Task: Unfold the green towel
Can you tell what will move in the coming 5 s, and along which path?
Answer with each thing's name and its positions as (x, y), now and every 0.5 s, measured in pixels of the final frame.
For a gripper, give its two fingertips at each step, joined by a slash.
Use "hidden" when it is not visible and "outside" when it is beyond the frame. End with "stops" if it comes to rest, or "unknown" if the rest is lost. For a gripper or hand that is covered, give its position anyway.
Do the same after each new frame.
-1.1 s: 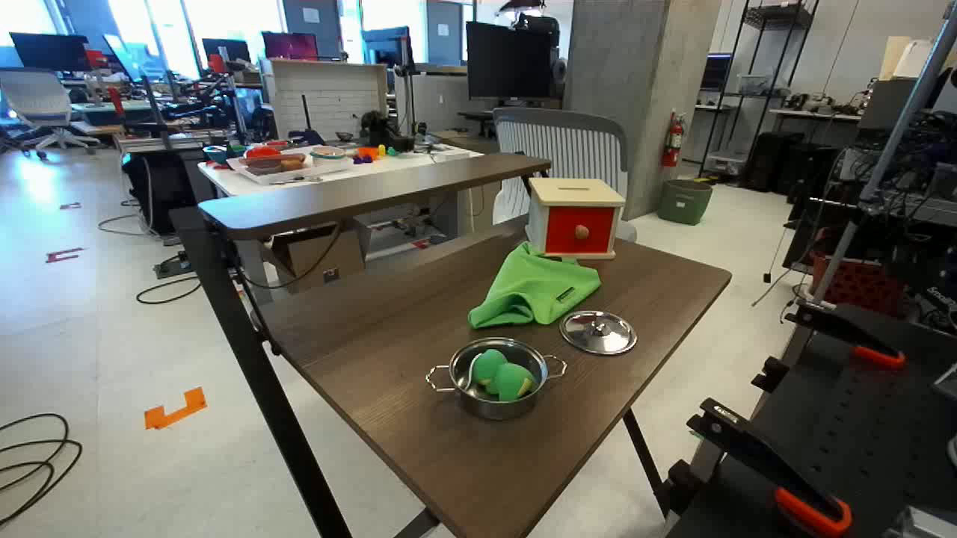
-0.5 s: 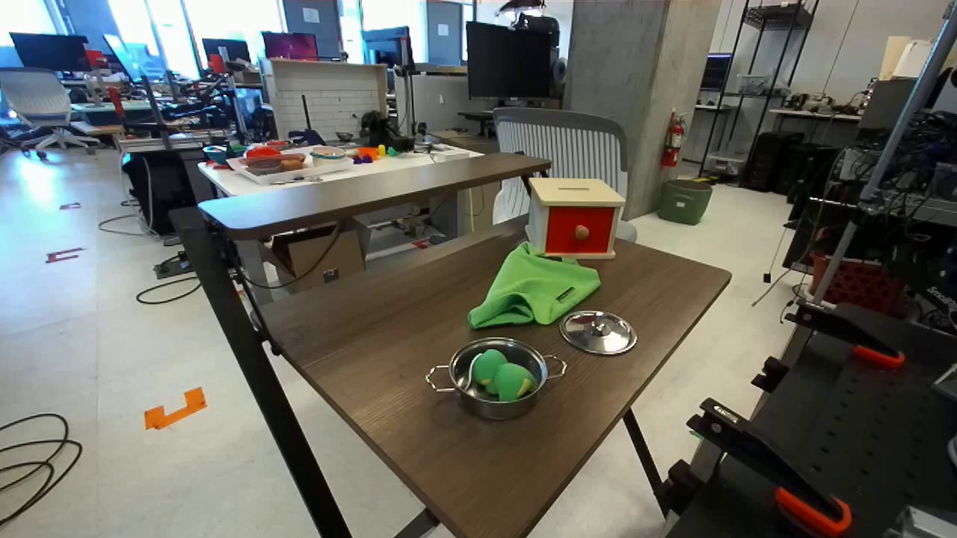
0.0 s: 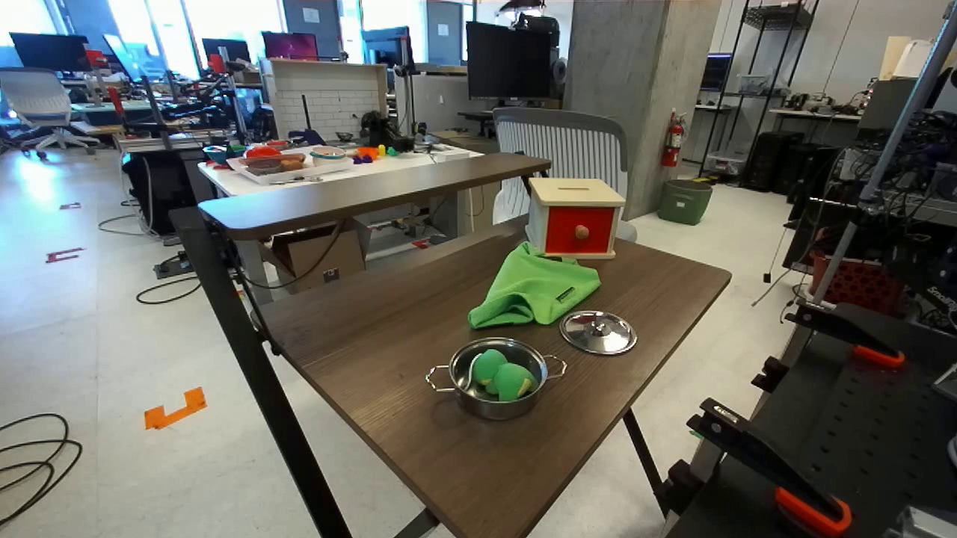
gripper: outside outside outside outside outside (759, 76)/(665, 63) (700, 163)/(625, 148) (669, 230)/(605, 216) (649, 268)/(590, 257) (630, 286)/(574, 275) (611, 295)/(575, 287)

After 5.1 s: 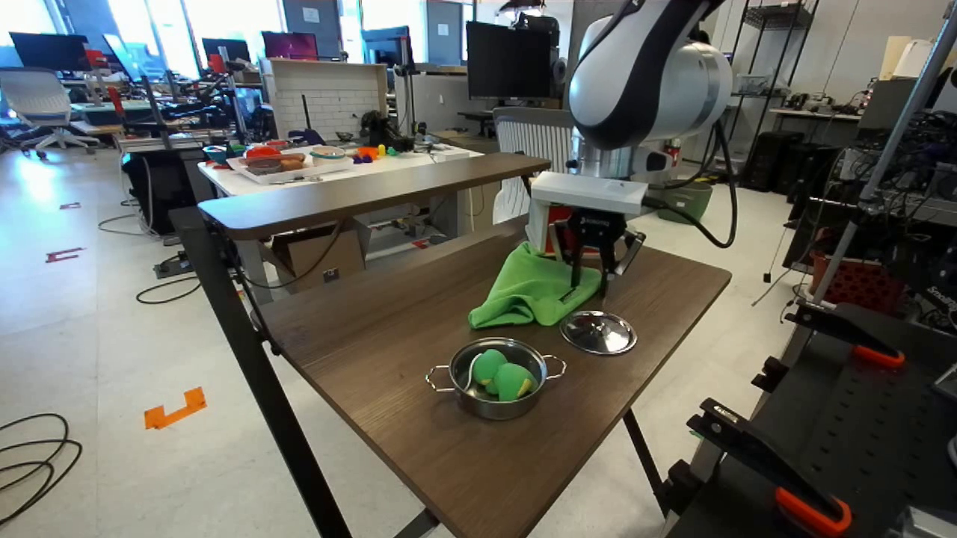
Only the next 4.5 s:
green towel: (534, 287) (530, 293) (517, 278) (506, 263) (497, 268) (489, 279) (481, 290) (476, 293) stops
gripper: (604, 293)/(577, 287) (582, 288)/(580, 288) (548, 235)/(546, 234) (518, 179)/(517, 179) (471, 202)/(469, 201) (450, 244)/(448, 244) (433, 270)/(432, 270) (421, 277)/(414, 277) (439, 268)/(398, 265) (452, 219)/(387, 212)

